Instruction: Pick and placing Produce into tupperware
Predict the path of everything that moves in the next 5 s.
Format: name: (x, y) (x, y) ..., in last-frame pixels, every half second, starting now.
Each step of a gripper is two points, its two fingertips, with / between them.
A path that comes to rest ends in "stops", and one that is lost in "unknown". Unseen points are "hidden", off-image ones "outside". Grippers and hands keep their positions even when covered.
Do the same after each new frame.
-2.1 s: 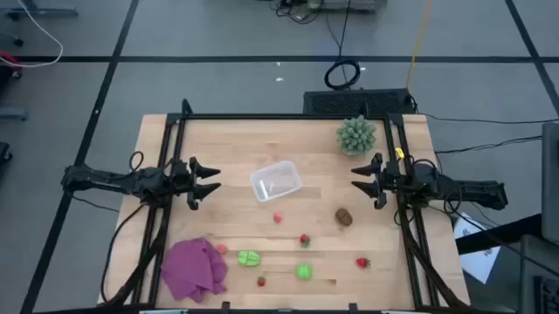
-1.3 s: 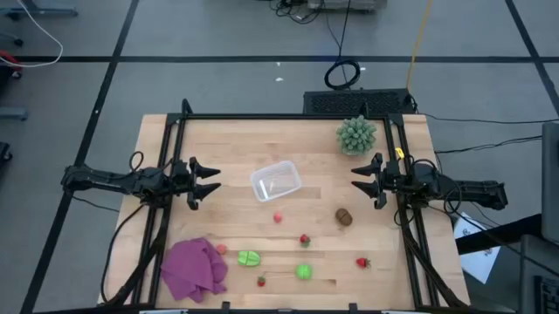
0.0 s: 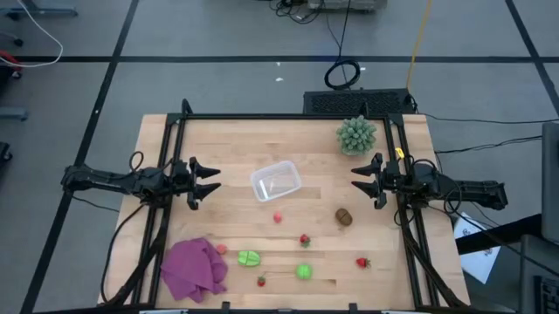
robot's left gripper: (221, 173)/(221, 185) (221, 173)/(221, 185) (220, 171)/(219, 184) (180, 137)/(179, 154) (166, 115)/(171, 130) (176, 132)/(184, 144) stops
robot's right gripper: (350, 183)/(350, 173) (350, 183)/(350, 173) (357, 177)/(356, 166) (397, 155)/(398, 138) (381, 108)/(387, 91) (348, 164)/(353, 153) (357, 194)/(364, 185) (362, 203)/(369, 194) (346, 208)/(352, 200) (342, 208)/(348, 201) (345, 210)/(353, 202)

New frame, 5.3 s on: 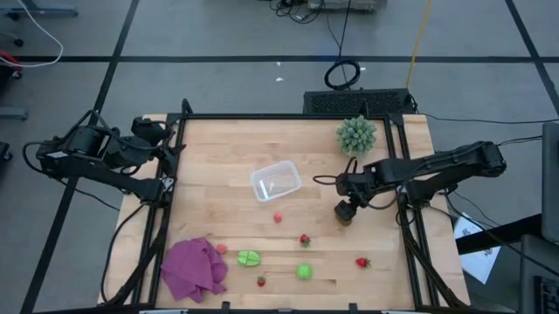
brown toy kiwi: (344, 217) (344, 217) hidden hidden hidden hidden hidden (339, 216) (337, 216) (330, 222) (331, 220)
robot's right gripper: (341, 215)/(350, 207) (344, 221)/(353, 213) (341, 218)/(349, 211) (342, 218)/(349, 211) (338, 220)/(346, 213) (338, 220)/(345, 212) (337, 219)/(343, 213) (337, 218)/(343, 212) (334, 218)/(339, 212) stops

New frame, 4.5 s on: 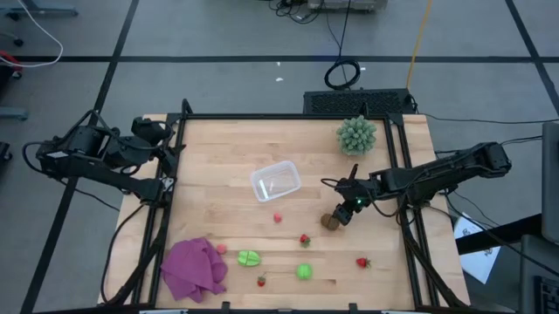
robot's left gripper: (178, 134)/(188, 146) (181, 135)/(191, 147) (183, 135)/(193, 148) (183, 136)/(193, 149) (183, 136)/(193, 149) (183, 136)/(193, 149) (183, 136)/(193, 149) (184, 137)/(193, 150) (185, 137)/(194, 150) (188, 138)/(198, 152) (193, 140)/(203, 154)
robot's right gripper: (332, 215)/(337, 210) (331, 218)/(335, 211) (324, 220)/(326, 212) (317, 218)/(318, 212) (317, 218)/(319, 211) (316, 219)/(319, 210) (318, 222)/(319, 212) (327, 222)/(322, 209) (331, 208)/(330, 191) (333, 213)/(334, 197) (331, 222)/(333, 205)

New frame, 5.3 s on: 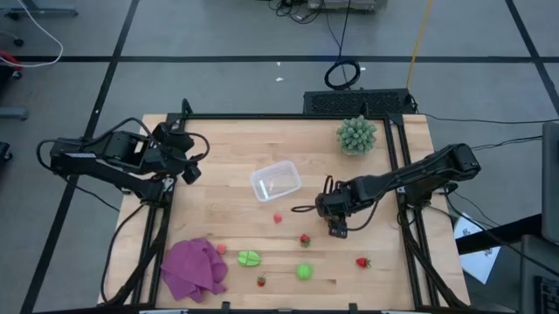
brown toy kiwi: (332, 216) hidden hidden hidden hidden hidden hidden hidden (322, 209) (301, 195) (278, 180)
robot's right gripper: (330, 224)/(333, 207) (331, 225)/(334, 210) (331, 223)/(334, 208) (330, 224)/(332, 208) (330, 224)/(333, 208) (332, 223)/(336, 209) (331, 222)/(334, 210) (330, 220)/(333, 208) (322, 215)/(324, 203) (298, 194)/(299, 181) (278, 185)/(277, 171)

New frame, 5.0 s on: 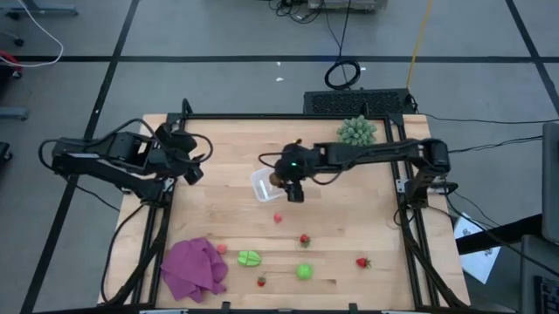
robot's left gripper: (195, 141)/(205, 155) (199, 140)/(209, 154) (192, 128)/(203, 141) (188, 123)/(200, 136) (188, 123)/(200, 136) (188, 123)/(200, 136) (188, 123)/(200, 136) (191, 125)/(202, 138) (200, 142)/(210, 155) (226, 183)/(231, 198) (228, 217)/(231, 233)
robot's right gripper: (278, 185)/(277, 171) (280, 181)/(280, 168) (280, 180)/(280, 168) (279, 183)/(279, 171) (279, 187)/(279, 174) (280, 183)/(280, 170) (277, 182)/(277, 168) (280, 191)/(281, 175) (287, 232)/(285, 214) (293, 225)/(292, 208) (300, 205)/(300, 188)

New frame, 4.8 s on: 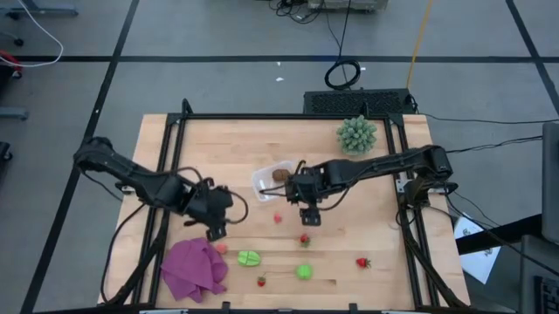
robot's left gripper: (226, 206)/(229, 221) (236, 236)/(236, 252) (244, 245)/(241, 262) (246, 250)/(242, 266) (249, 248)/(246, 264) (250, 253)/(246, 268) (250, 253)/(247, 269) (250, 252)/(247, 268) (250, 252)/(248, 266) (251, 251)/(249, 264) (252, 245)/(250, 259)
robot's right gripper: (300, 213)/(300, 196) (300, 193)/(301, 175) (295, 182)/(297, 165) (294, 182)/(297, 164) (293, 182)/(295, 164) (293, 182)/(295, 165) (292, 185)/(295, 168) (290, 184)/(292, 168) stops

